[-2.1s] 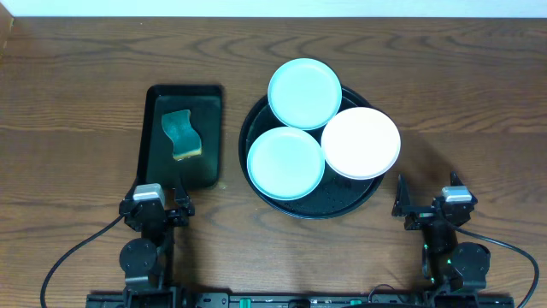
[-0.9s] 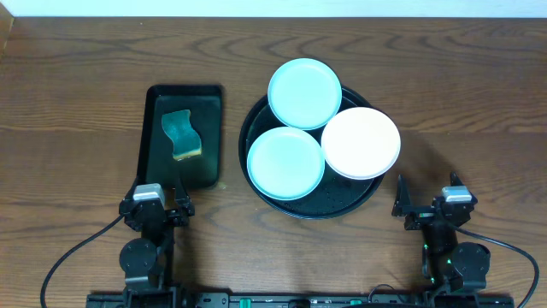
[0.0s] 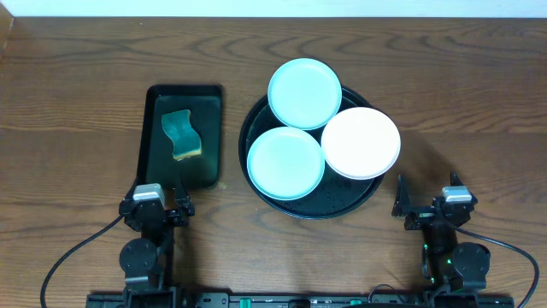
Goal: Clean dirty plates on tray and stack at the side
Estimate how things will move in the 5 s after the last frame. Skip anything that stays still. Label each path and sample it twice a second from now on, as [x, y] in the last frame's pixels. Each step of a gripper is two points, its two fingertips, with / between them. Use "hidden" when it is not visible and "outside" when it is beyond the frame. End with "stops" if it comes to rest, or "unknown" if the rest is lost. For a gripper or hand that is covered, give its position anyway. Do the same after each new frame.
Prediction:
robot's left gripper: [145, 171]/[183, 170] [168, 169]/[201, 172] [188, 164]/[216, 186] [170, 127]/[205, 132] [160, 105]/[195, 96] [156, 111]/[188, 99] [159, 116]/[187, 101] [162, 121]/[189, 108] [172, 124]/[199, 113] [180, 121]/[184, 120] [166, 145]/[196, 134]

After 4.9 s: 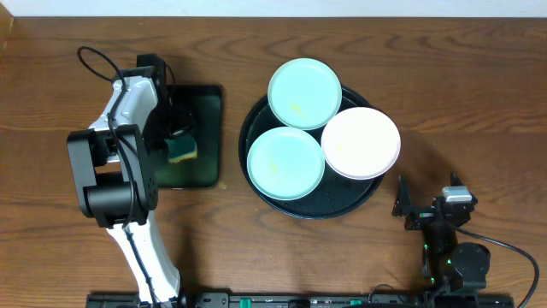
green and yellow sponge: [179, 139] [175, 146] [177, 147] [176, 145] [166, 128] [155, 110] [163, 116] [177, 143] [218, 151] [266, 154] [283, 153]
robot's left gripper: [166, 138]/[196, 127] [173, 150]/[190, 144] [167, 150]/[196, 139] [178, 141]/[186, 138] [168, 114]/[171, 113] [150, 78]/[154, 76] [166, 106]/[169, 105] [176, 118]/[179, 117] [173, 89]/[176, 88] [276, 130]/[279, 129] [306, 147]/[309, 146]

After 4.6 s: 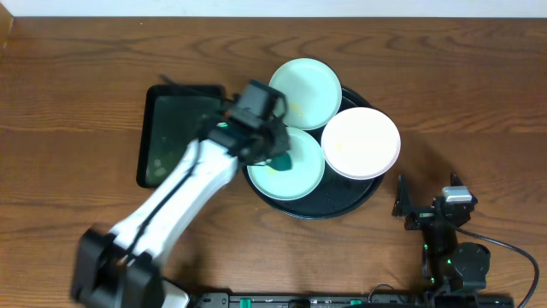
green and yellow sponge: [276, 154] [284, 153] [292, 151] [291, 147] stops
robot's left gripper: [287, 138]/[290, 137] [305, 149]/[312, 146] [290, 148]/[311, 141] [273, 124]/[299, 114] [195, 146]/[226, 126] [188, 155]/[219, 134] stops
robot's right gripper: [402, 177]/[449, 174] [402, 177]/[449, 174] [402, 177]/[449, 174] [402, 177]/[449, 174] [401, 177]/[449, 174] [386, 186]/[430, 163] [437, 178]/[503, 153] [385, 110]/[412, 98] [329, 129]/[361, 124] [308, 131]/[324, 126] [306, 145]/[320, 139]

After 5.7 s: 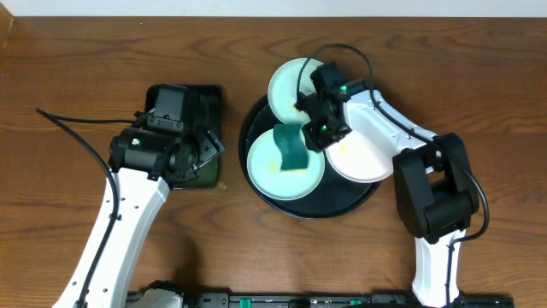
green and yellow sponge: [291, 147] [291, 147] [291, 147] [291, 147] [291, 147] [291, 147] [291, 147] [291, 150] [286, 156] [277, 165] [279, 169]
robot's left gripper: [187, 157]/[219, 135] [202, 151]/[231, 135] [260, 149]/[285, 143] [285, 153]/[308, 149] [288, 144]/[310, 140] [287, 144]/[308, 140] [284, 143]/[305, 137] [290, 148]/[310, 144] [294, 153]/[296, 153] [266, 161]/[268, 161] [256, 145]/[258, 145]
robot's right gripper: [309, 148]/[319, 142] [316, 149]/[316, 149] [316, 150]/[316, 150] stops

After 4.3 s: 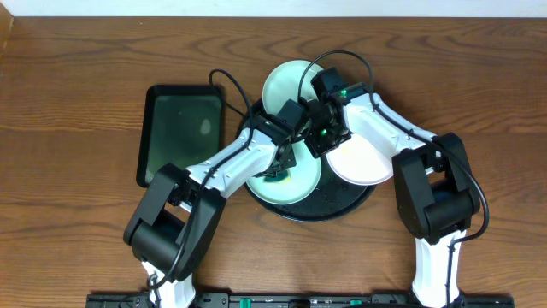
green and yellow sponge: [277, 163] [278, 167] [280, 171] [279, 173] [274, 174] hidden [286, 169] [269, 167] hidden hidden hidden
mint green plate: [282, 168] [282, 167] [281, 167] [281, 166] [279, 164] [280, 165] [282, 167] [280, 166] [281, 168] [296, 153] [314, 122]
robot's left gripper: [278, 161]/[280, 160] [256, 157]/[258, 156] [286, 152]/[289, 151] [285, 168]/[287, 167] [265, 166]/[267, 165] [247, 151]/[249, 150] [293, 160]/[295, 159] [263, 161]/[265, 160] [238, 143]/[241, 142] [186, 143]/[189, 142] [147, 167]/[150, 165]
robot's right gripper: [313, 152]/[313, 152] [313, 153]/[313, 153] [313, 153]/[313, 153] [313, 152]/[313, 152] [313, 154]/[313, 154] [313, 154]/[313, 154] [314, 154]/[314, 154] [313, 155]/[313, 155] [313, 156]/[313, 156] [324, 141]/[324, 141] [346, 93]/[346, 93]

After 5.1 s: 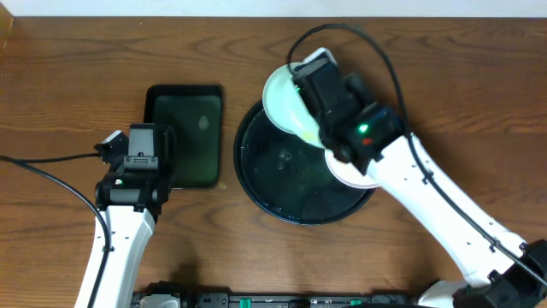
mint green plate: [318, 115] [320, 118] [321, 120] [317, 128] [350, 118] [430, 98] [466, 114] [462, 127] [459, 131] stops
robot's left gripper: [148, 166]/[150, 164] [155, 163]/[157, 161] [155, 163]/[157, 161] [156, 163]/[159, 161] stops
robot's right gripper: [344, 87]/[344, 87] [322, 80]/[322, 80] [321, 89]/[321, 89] [326, 99]/[326, 99] [376, 95]/[376, 95] [484, 102]/[484, 102] [498, 137]/[498, 137] [487, 132]/[505, 150] [457, 79]/[488, 96] [353, 92]/[389, 93] [321, 52]/[357, 38]

